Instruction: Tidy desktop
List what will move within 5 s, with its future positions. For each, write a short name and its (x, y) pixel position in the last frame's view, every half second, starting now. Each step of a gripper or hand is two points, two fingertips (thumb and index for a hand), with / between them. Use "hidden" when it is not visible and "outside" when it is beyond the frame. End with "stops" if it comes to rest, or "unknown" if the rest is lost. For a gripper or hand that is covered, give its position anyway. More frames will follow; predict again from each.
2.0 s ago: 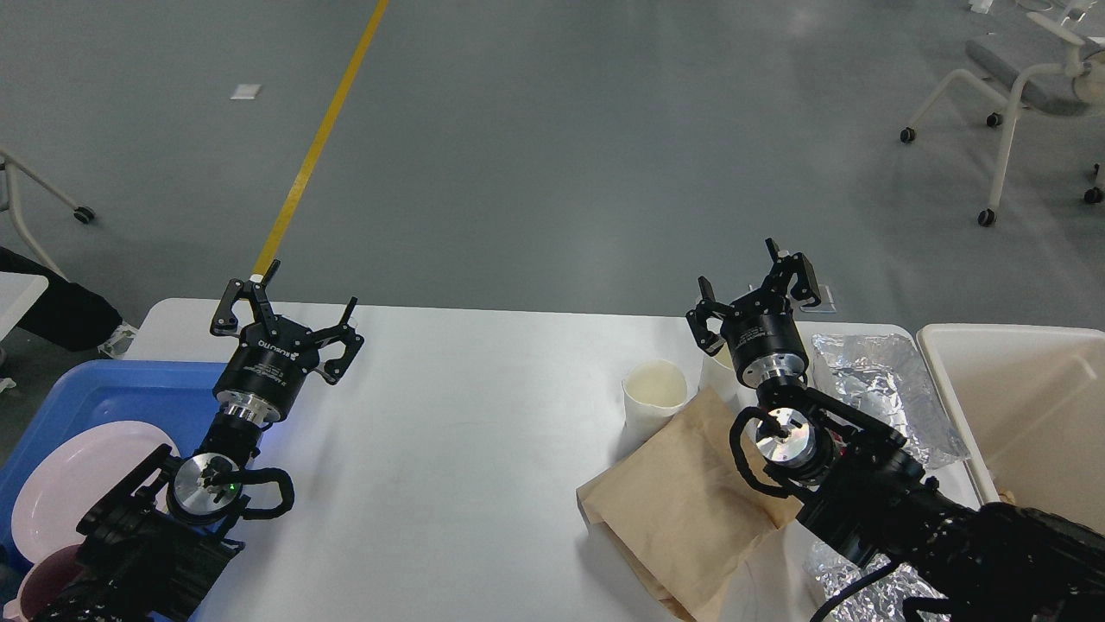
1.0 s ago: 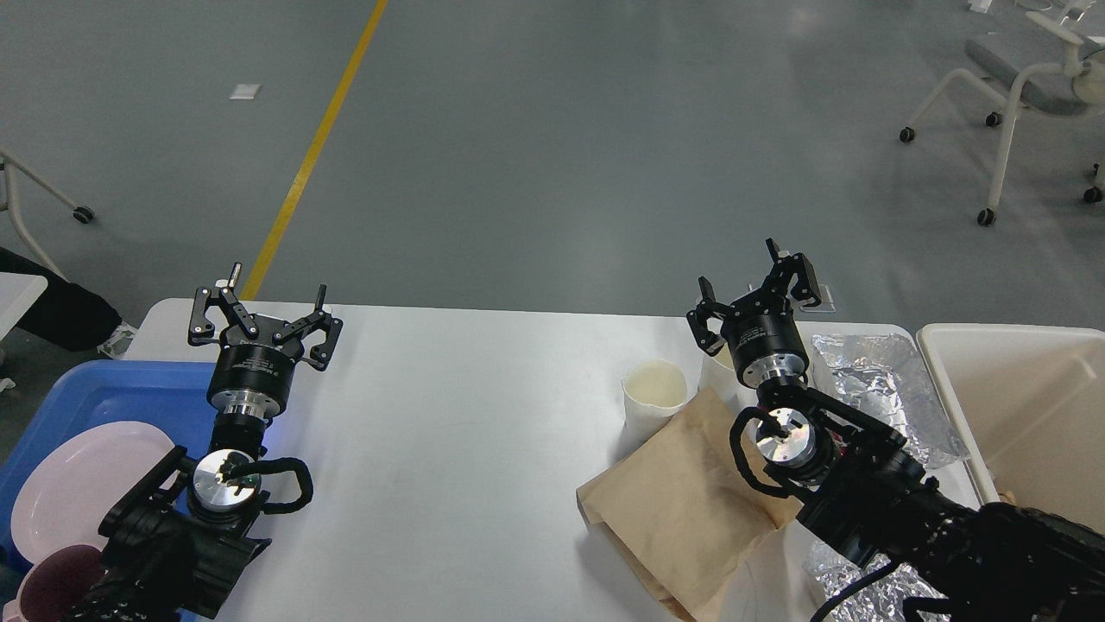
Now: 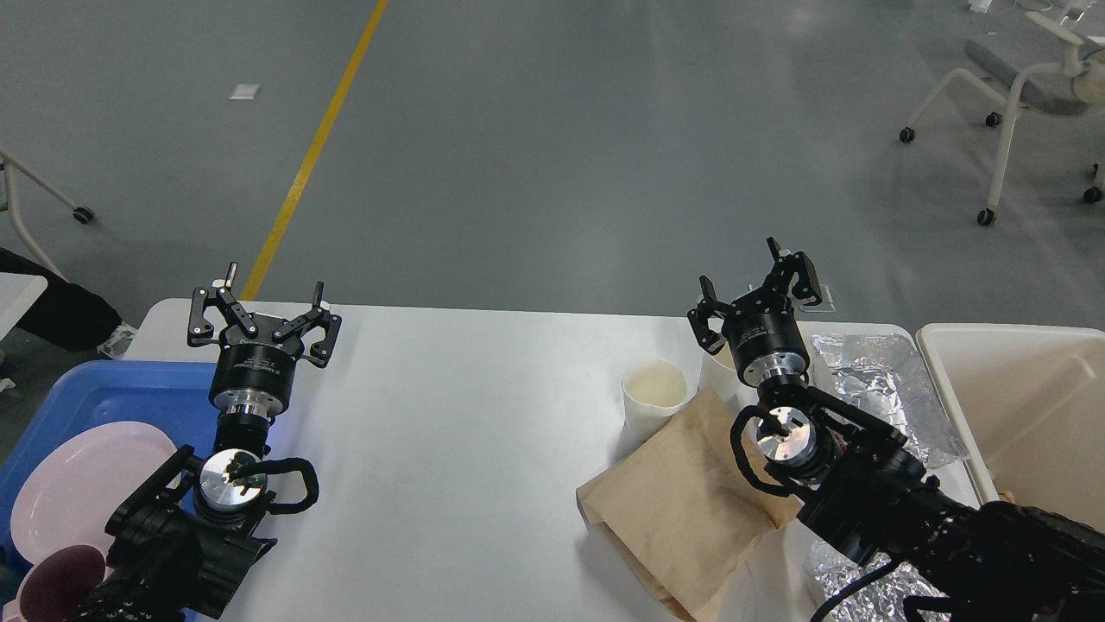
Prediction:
robot's right gripper: (764, 236)/(703, 272) (758, 152)/(693, 192) outside/(745, 23) (689, 69)/(726, 123) (703, 195)/(757, 245) (751, 283)/(827, 317) (727, 377)/(816, 394) (711, 339)/(795, 366) (709, 336)/(791, 365) (724, 407)/(800, 442) (741, 475)/(806, 531)

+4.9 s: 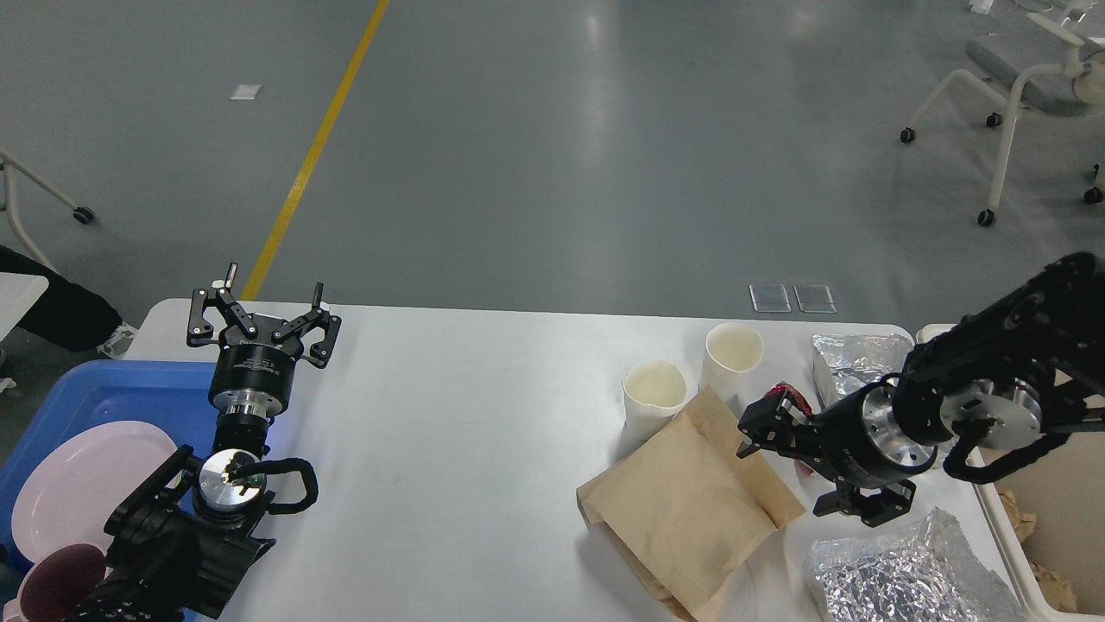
brown paper bag: (689, 503) (689, 503) (687, 500) (683, 501) (699, 490) (730, 408) (702, 274) (836, 255) (941, 242) hidden hidden
white paper cup: (729, 363) (729, 363) (729, 363) (729, 363) (730, 359) (732, 352) (770, 328) (763, 326) stops
robot's right gripper: (740, 458)/(810, 509) (701, 518)/(753, 583) (696, 529)/(732, 578) (700, 550)/(700, 550) (707, 551)/(707, 551) (796, 438)/(796, 438) (744, 297)/(744, 297) (719, 295)/(719, 295) (1054, 285)/(1054, 285) outside outside

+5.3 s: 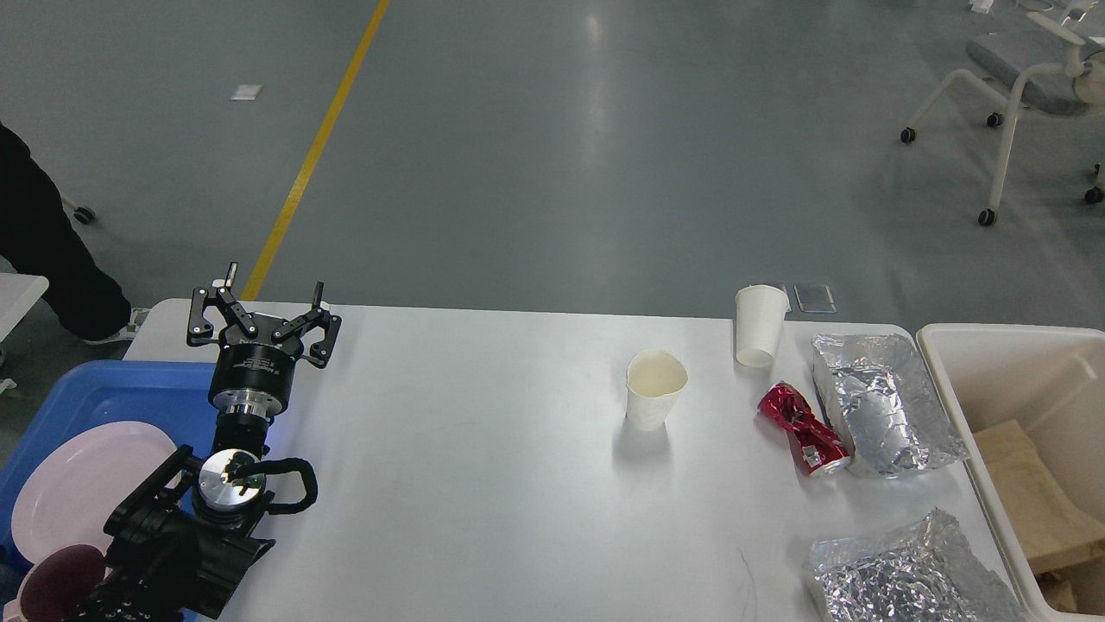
crushed red can: (803, 428) (803, 428) (803, 428) (803, 428) (803, 428) (803, 428) (811, 433) (835, 428) (822, 436) stops
hand on the left: outside outside (190, 169)/(178, 178) (257, 164)/(247, 173) (376, 129)/(365, 138) (476, 128)/(465, 173) outside outside outside outside outside
hand on the right: outside outside outside outside outside (546, 74)/(549, 86) outside (695, 106)/(696, 116) (711, 128)/(713, 136) stops
robot's right gripper: outside outside (898, 265)/(939, 328) (694, 375)/(775, 380) (744, 434)/(819, 464) (772, 435)/(821, 489) (823, 447)/(843, 479) (823, 468)/(823, 468) (812, 474)/(812, 474) (757, 349)/(813, 406) (732, 351)/(812, 357)

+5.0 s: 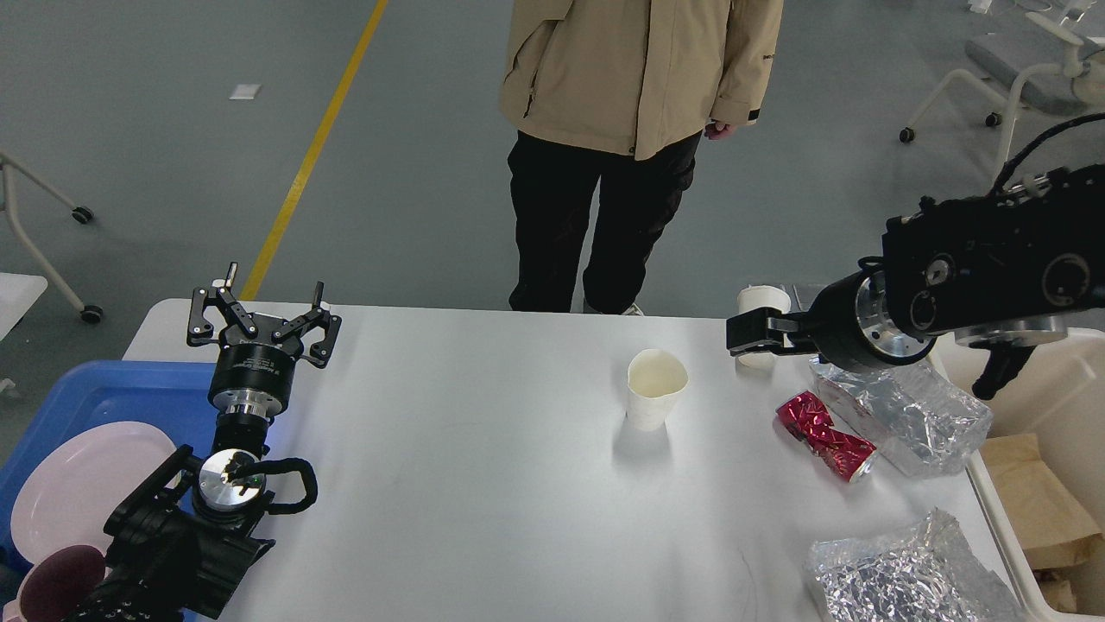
white paper cup: (654, 390) (654, 390) (655, 391) (662, 397) (679, 397) (713, 328) (753, 330) hidden (1065, 530) hidden hidden
hand on the right: (708, 130)/(710, 138) (709, 130)/(710, 139) (713, 135)/(715, 143) (712, 133)/(713, 142) (627, 33)/(620, 52) outside outside outside outside outside outside
robot's right gripper: (733, 350)/(813, 356) (712, 355)/(770, 392) (665, 368)/(705, 414) (685, 415)/(685, 415) (689, 413)/(689, 413) (732, 336)/(732, 336) (833, 337)/(833, 337) outside outside (1030, 395)/(1093, 446) (964, 257)/(1026, 296)

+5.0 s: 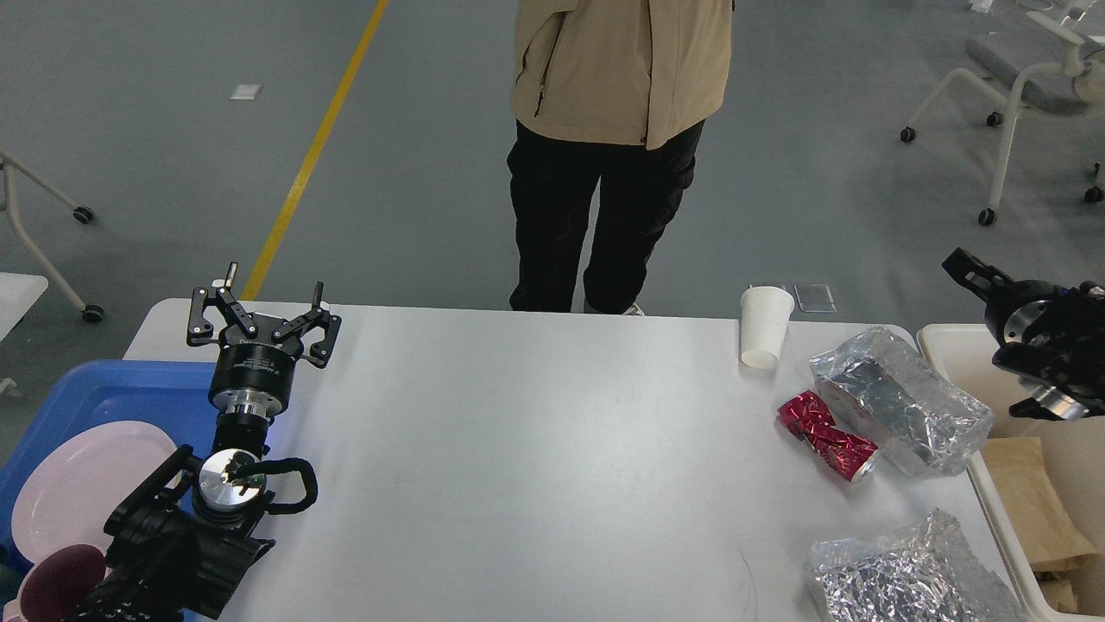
crushed red can: (827, 435) (827, 435) (827, 435) (825, 435) (824, 435) (826, 435) (829, 434) (831, 424) (853, 403) (932, 385) (1088, 439)
robot's right gripper: (964, 257)/(1026, 296) (727, 316)/(796, 323) (764, 394)/(836, 398) (766, 399)/(831, 386) (779, 437)/(840, 414) (791, 450)/(850, 427) (808, 445)/(822, 439) (832, 424)/(832, 424) (805, 406)/(805, 406) (791, 377)/(791, 377) outside

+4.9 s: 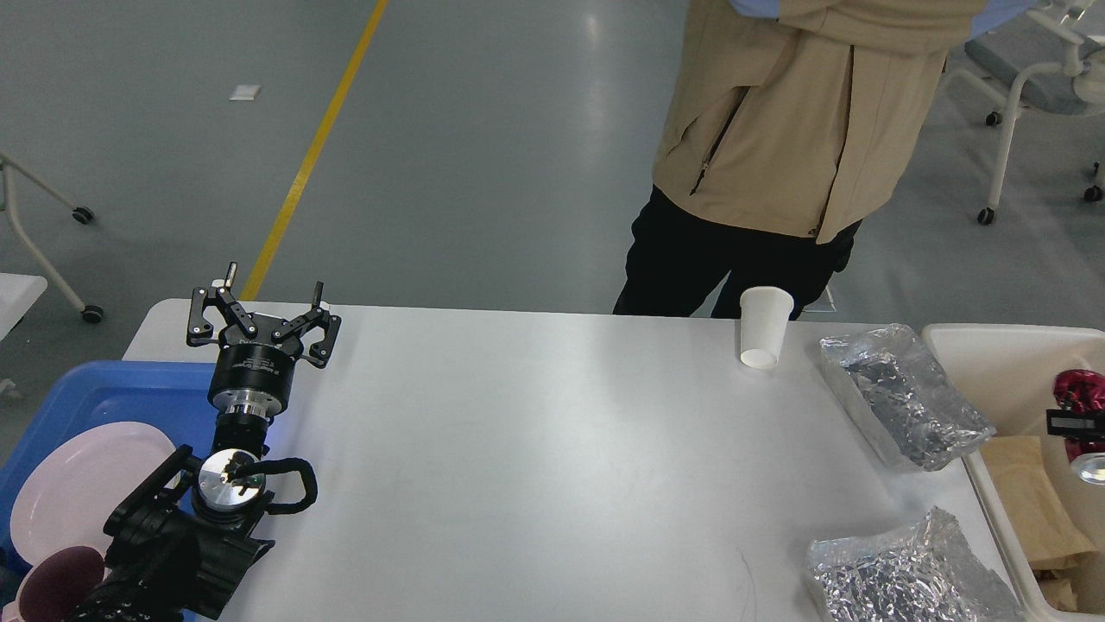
white paper cup: (765, 327) (765, 327) (765, 327) (765, 327) (765, 327) (763, 327) (768, 356) (751, 440) (746, 458) stops
crushed red can: (1086, 425) (1103, 533) (1054, 585) (1045, 586) stops
aluminium foil tray: (905, 397) (905, 397) (905, 397) (905, 397) (905, 397) (902, 397) (899, 396) (902, 397) (903, 377) (903, 352) (823, 295)
hand on the left: outside outside outside outside outside (798, 222)/(786, 244) (767, 291)/(756, 324) (762, 370)/(752, 413) outside outside outside
hand on the right: outside outside outside outside outside outside (773, 0)/(760, 5) (786, 17)/(768, 29) outside outside outside
robot's right gripper: (1083, 429)/(1083, 429) (1093, 506)/outside (1074, 481)/outside (981, 295)/(1052, 325) (731, 404)/(802, 413) (916, 429)/(992, 453) (912, 419)/(967, 466) (933, 462)/(933, 462) (940, 454)/(940, 454) (969, 417)/(969, 417) (914, 307)/(914, 307)

